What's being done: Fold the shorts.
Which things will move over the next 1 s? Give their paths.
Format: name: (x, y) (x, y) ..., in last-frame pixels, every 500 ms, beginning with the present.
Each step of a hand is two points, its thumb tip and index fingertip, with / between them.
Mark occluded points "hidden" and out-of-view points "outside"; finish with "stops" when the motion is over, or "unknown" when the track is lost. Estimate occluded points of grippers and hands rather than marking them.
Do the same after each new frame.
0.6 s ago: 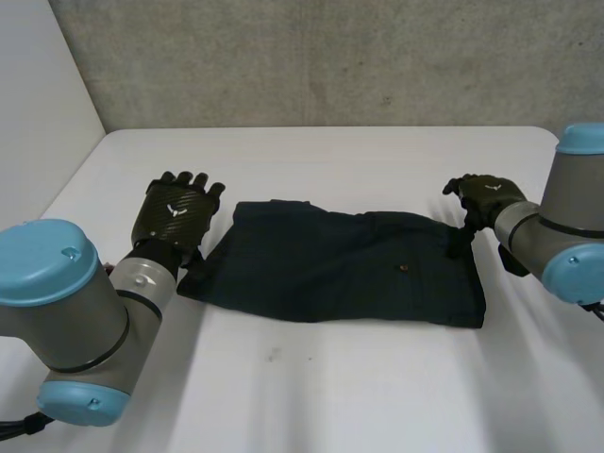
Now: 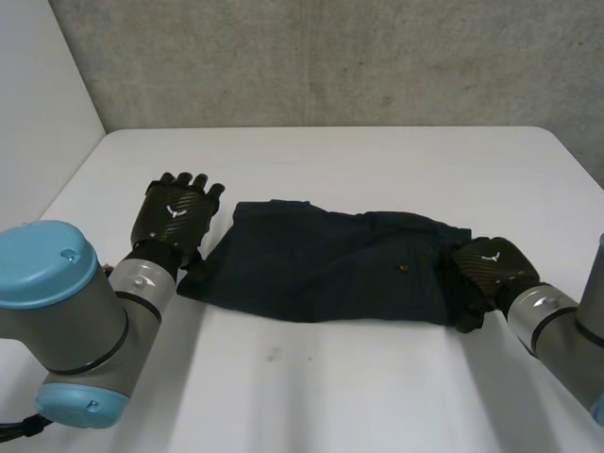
dark shorts: (333, 267) (359, 268) (353, 268)
right robot hand: (463, 325)/(444, 264) (491, 292)/(477, 258) (288, 262)/(293, 229)

